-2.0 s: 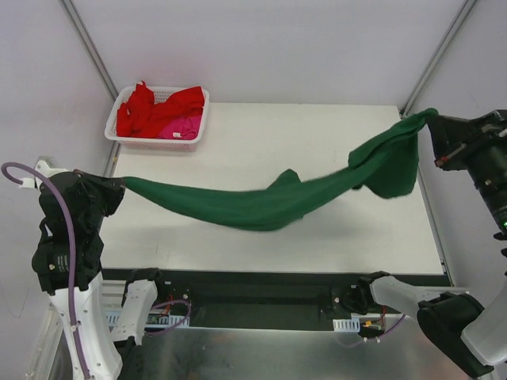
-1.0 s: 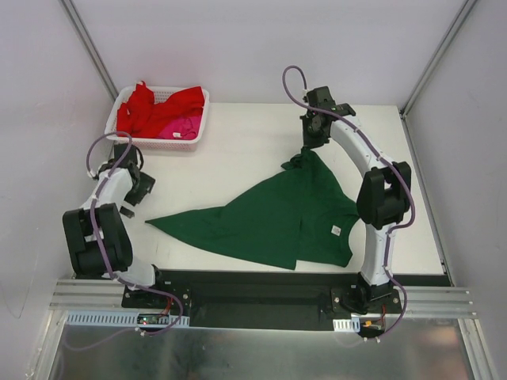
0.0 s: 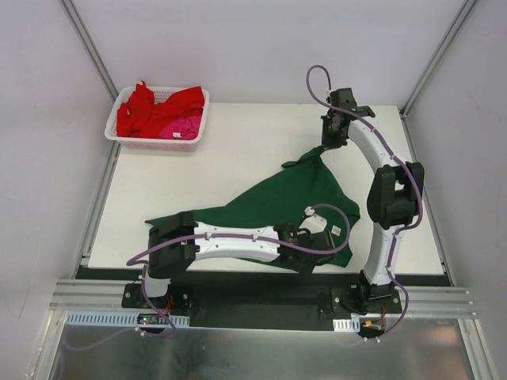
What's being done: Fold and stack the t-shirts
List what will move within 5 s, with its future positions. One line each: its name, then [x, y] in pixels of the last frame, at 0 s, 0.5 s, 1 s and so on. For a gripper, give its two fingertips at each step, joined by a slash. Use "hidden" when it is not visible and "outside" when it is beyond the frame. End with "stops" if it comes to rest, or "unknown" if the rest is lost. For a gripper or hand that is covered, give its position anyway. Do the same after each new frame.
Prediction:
green t-shirt: [279, 221] [280, 220] [280, 220] [280, 218] [276, 209] [264, 192] [263, 184] [269, 188] [269, 192] stops
robot's left gripper: [285, 256]/[303, 266] [286, 263]/[299, 269] [287, 263]/[294, 265] [281, 252]/[281, 252] [244, 183]/[244, 183] [178, 151]/[178, 151] [169, 115]/[170, 115] [182, 200]/[182, 199] [173, 206]/[173, 206] stops
robot's right gripper: [325, 149]/[325, 149] [326, 150]/[326, 150] [327, 150]/[327, 150] [327, 150]/[327, 150] [329, 145]/[329, 145] [335, 127]/[335, 127] [343, 95]/[343, 96] [296, 195]/[296, 195] [274, 184]/[303, 188] [273, 192]/[294, 190] [261, 179]/[275, 177]

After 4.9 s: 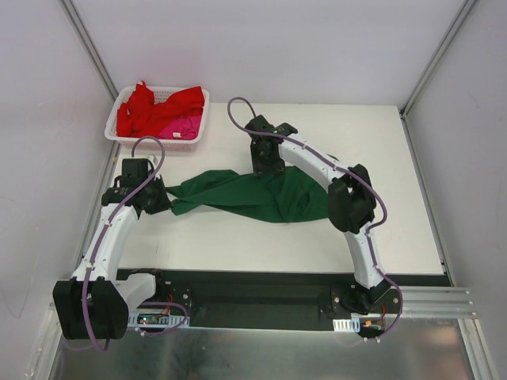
green t-shirt: [269, 192] [269, 192] [269, 192] [269, 192] [268, 173] [263, 145] [257, 115] [259, 102] [267, 113] [268, 121] [268, 123]
robot's left gripper: [171, 206]/[171, 205] [171, 206]/[171, 206] [171, 206]/[172, 206] [171, 205]/[171, 205] [166, 168]/[167, 168] [144, 83]/[145, 83] [127, 64]/[127, 64] [96, 49]/[97, 49] [89, 64]/[90, 64] [106, 94]/[107, 93] [99, 76]/[99, 75]
robot's right gripper: [261, 178]/[275, 176] [264, 182]/[275, 180] [268, 184]/[276, 183] [271, 182]/[271, 182] [290, 135]/[290, 135] [366, 53]/[366, 53] [383, 18]/[383, 18] outside outside outside [415, 6]/[415, 6]

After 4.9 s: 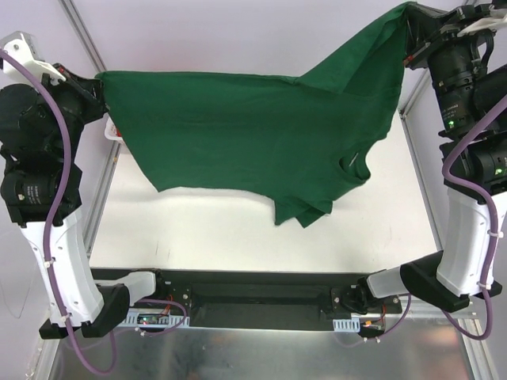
green t-shirt: [267, 123] [270, 123] [290, 166] [271, 203] [259, 212] [263, 193] [263, 189] [262, 191] [261, 192] [261, 192] [271, 195]
robot's left gripper: [97, 79]/[98, 79] [95, 76]/[96, 76] [67, 107]/[68, 107] [98, 99]/[99, 99] [160, 139]/[161, 138] [181, 118]/[181, 118] [187, 114]/[188, 113] [177, 119]/[193, 110] [145, 94]/[173, 81] [170, 202]/[193, 187] [171, 211]/[192, 195]
robot's right gripper: [413, 4]/[414, 4] [439, 18]/[440, 17] outside [485, 69]/[486, 68] [356, 109]/[356, 109] [337, 90]/[337, 90] [334, 91]/[334, 91] [325, 88]/[348, 89] [322, 128]/[345, 138] [310, 201]/[332, 214] [315, 200]/[338, 213]

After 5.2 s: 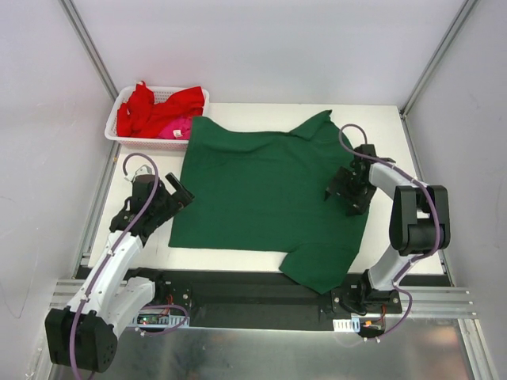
green t-shirt: [276, 196] [296, 201] [296, 201] [296, 201] [296, 201] [296, 201] [296, 199] [296, 196] [298, 193] [301, 189] [304, 185]
robot's left gripper: [171, 211]/[192, 195] [174, 213]/[195, 197] [200, 175]/[223, 163] [217, 163]/[238, 152] [220, 166]/[240, 154] [221, 166]/[241, 154] [217, 171]/[237, 158] [218, 171]/[238, 158] [225, 157]/[245, 144] [229, 157]/[247, 143] [234, 149]/[253, 135]
robot's right gripper: [327, 200]/[348, 214] [351, 205]/[372, 221] [336, 127]/[358, 140] [323, 133]/[339, 149] [323, 130]/[335, 144] [325, 135]/[332, 142] [326, 126]/[327, 126] [309, 92]/[324, 104] [331, 108]/[350, 122] [335, 156]/[354, 170] [337, 139]/[355, 154]

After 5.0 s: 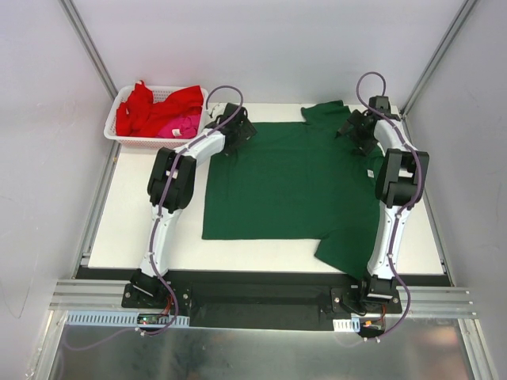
robot's left gripper: [235, 148]/[253, 134] [234, 148]/[254, 135] [250, 124]/[276, 118] [236, 175]/[261, 169] [230, 196]/[254, 189] [226, 198]/[251, 190] [220, 198]/[245, 190] [198, 228]/[218, 211] [198, 244]/[210, 229] [202, 240]/[209, 231] [204, 237]/[208, 232]
robot's right gripper: [338, 138]/[355, 153] [339, 147]/[356, 162] [347, 121]/[366, 135] [340, 139]/[359, 152] [340, 133]/[356, 148] [343, 123]/[357, 139] [357, 100]/[371, 118] [356, 181]/[377, 199] [350, 208]/[371, 228] [355, 206]/[376, 225] [361, 216]/[383, 236]

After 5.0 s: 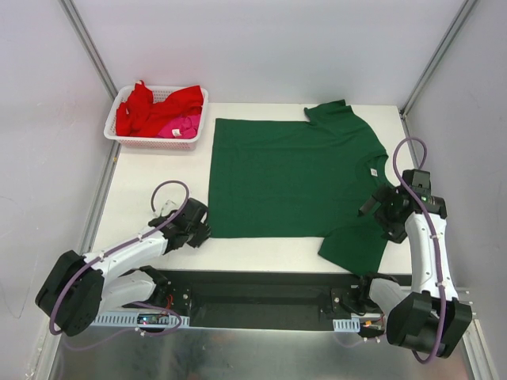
green t-shirt: [305, 182] [305, 182] [305, 182] [305, 182] [304, 179] [303, 175] stops
robot's left gripper: [205, 236]/[208, 232] [201, 190]/[226, 179] [231, 170]/[254, 162] [226, 167]/[245, 154] [229, 162]/[246, 149] [226, 153]/[243, 140] [224, 150]/[243, 139] [227, 144]/[250, 135] [196, 228]/[206, 216] [200, 224]/[208, 214] [205, 218]/[208, 214]
robot's right gripper: [361, 215]/[383, 235] [365, 184]/[385, 203] [346, 162]/[362, 180] [336, 155]/[350, 174] [336, 152]/[349, 170] [336, 147]/[349, 165] [335, 141]/[349, 159] [361, 142]/[380, 162] [357, 220]/[376, 243] [364, 214]/[385, 237] [373, 217]/[391, 241]

